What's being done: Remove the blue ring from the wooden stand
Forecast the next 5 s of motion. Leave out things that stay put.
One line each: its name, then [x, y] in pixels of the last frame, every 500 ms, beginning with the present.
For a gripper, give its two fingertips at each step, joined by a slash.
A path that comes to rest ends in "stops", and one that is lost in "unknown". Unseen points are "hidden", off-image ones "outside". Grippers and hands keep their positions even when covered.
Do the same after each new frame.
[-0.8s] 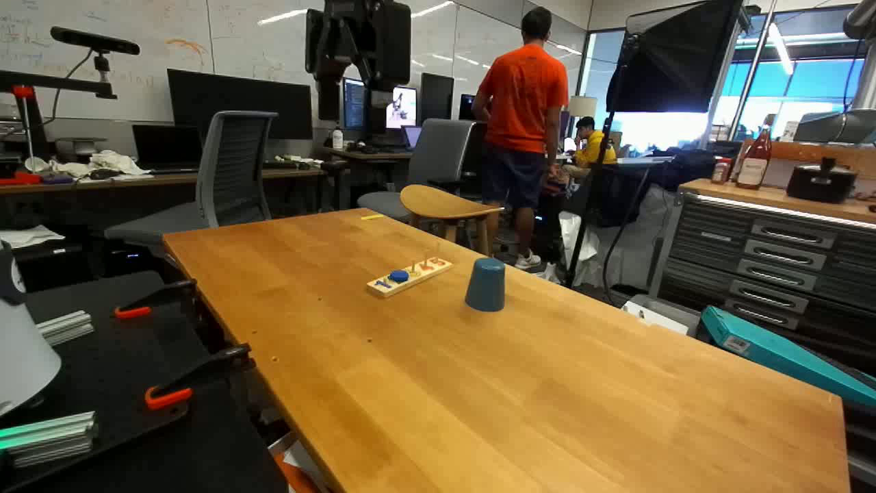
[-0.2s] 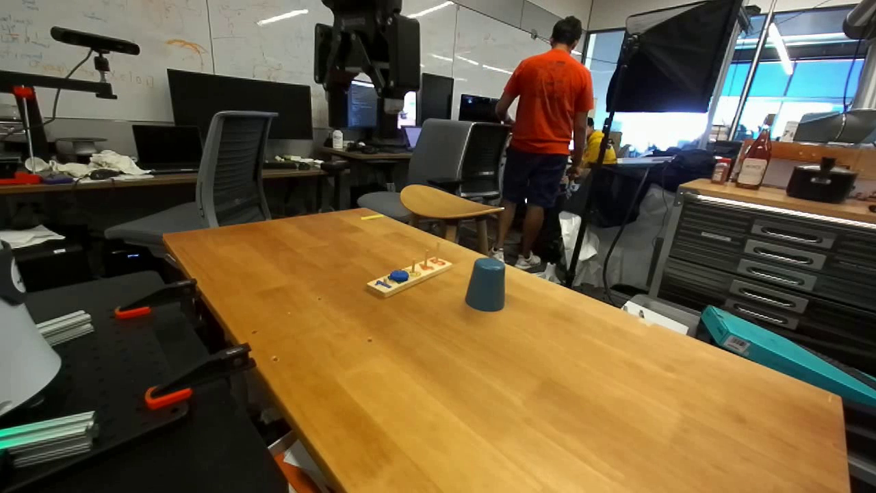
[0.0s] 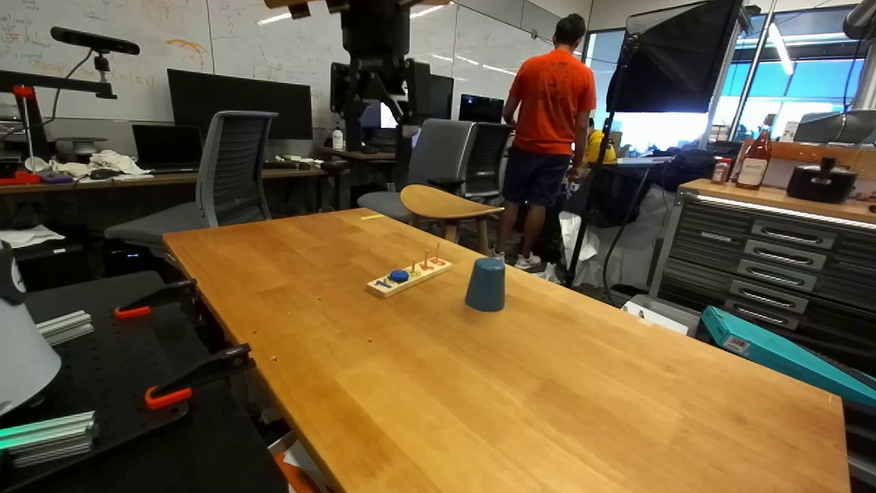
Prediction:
blue ring: [398, 275] [398, 275] [398, 275] [398, 275] [398, 275] [398, 275] [398, 275] [396, 275] [393, 274] [401, 273] [420, 277]
gripper: [403, 159]/[356, 151] [417, 209]/[375, 201] [423, 237]/[386, 228] [408, 251]/[372, 242] [407, 263]/[371, 257] [410, 277]/[375, 270] [414, 275]/[380, 267] [405, 275]/[380, 268] [404, 278]/[388, 273] [411, 276]/[396, 271] [432, 282]/[417, 276]

